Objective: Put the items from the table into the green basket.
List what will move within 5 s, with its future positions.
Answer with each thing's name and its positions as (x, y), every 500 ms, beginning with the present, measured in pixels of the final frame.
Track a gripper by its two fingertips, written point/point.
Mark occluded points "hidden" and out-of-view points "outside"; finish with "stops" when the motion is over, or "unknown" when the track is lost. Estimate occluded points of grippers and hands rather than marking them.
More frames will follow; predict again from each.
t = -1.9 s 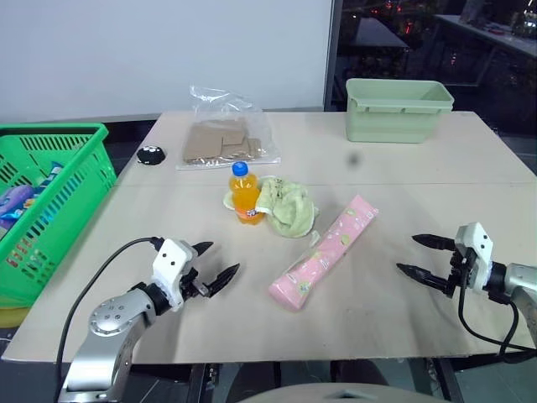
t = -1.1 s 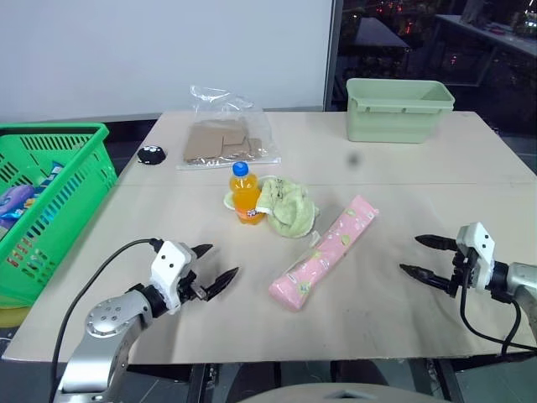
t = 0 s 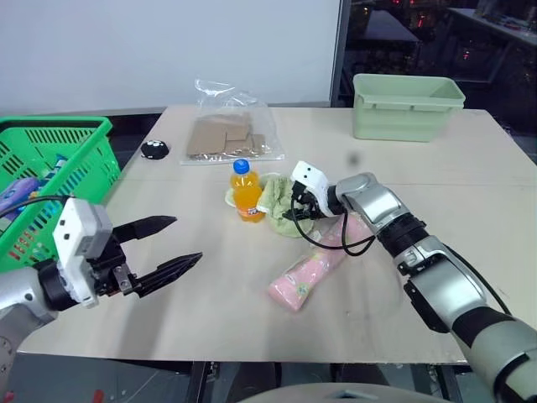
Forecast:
light green towel: (283, 203) (304, 181) (455, 155) (478, 191) (471, 203) (467, 203) (466, 205) (457, 203) (455, 202) (456, 202) (463, 206)
pink patterned package: (324, 253) (330, 252) (318, 253) (313, 252) (313, 253) (317, 252) (318, 251) (315, 241) (305, 236) (307, 212) (315, 122)
orange soda bottle: (247, 192) (255, 191) (238, 194) (231, 196) (233, 196) (236, 195) (239, 195) (231, 197) stops
left gripper: (177, 218)/(202, 254) (202, 186)/(228, 221) (227, 183)/(248, 219) (234, 184)/(254, 220) (235, 192)/(254, 227) (255, 221)/(275, 252) (289, 252)/(309, 278) (293, 254)/(312, 269) (280, 240)/(295, 251) (280, 219)/(294, 228) (282, 143)/(294, 149)
right gripper: (285, 194)/(282, 216) (320, 165)/(317, 169) outside outside (456, 181)/(438, 208) (432, 213)/(416, 243) (433, 214)/(417, 247) (432, 224)/(419, 258) (431, 225)/(419, 259) (431, 218)/(419, 253) (433, 150)/(419, 184)

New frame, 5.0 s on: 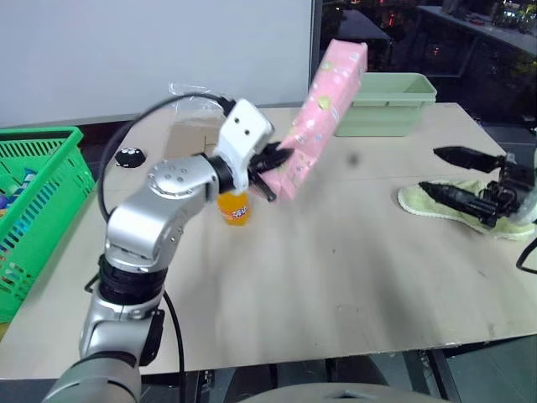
light green towel: (463, 206) (474, 214) (490, 226) (491, 226) (488, 225) (478, 220) (470, 215) (466, 213) (470, 215) (473, 216) (479, 219)
pink patterned package: (315, 122) (133, 50) (28, 87) (11, 121) hidden hidden hidden hidden hidden hidden hidden
orange soda bottle: (231, 195) (245, 191) (269, 186) (270, 186) (267, 187) (257, 189) (249, 190) (226, 188) (139, 173) (53, 158) (3, 160)
left gripper: (282, 143)/(294, 149) (117, 70)/(129, 71) (19, 108)/(24, 110) (5, 144)/(15, 146) (47, 100)/(79, 113) (159, 135)/(193, 153) (205, 163)/(238, 176) (218, 172)/(249, 181) (134, 152)/(154, 157) (50, 132)/(59, 132) (0, 127)/(8, 124)
right gripper: (433, 150)/(419, 184) (388, 115)/(383, 148) (364, 116)/(361, 149) (365, 107)/(354, 144) (377, 109)/(363, 146) (389, 136)/(374, 169) (399, 160)/(383, 191) (399, 171)/(383, 203) (374, 160)/(358, 192) (348, 148)/(333, 182) (331, 143)/(317, 178)

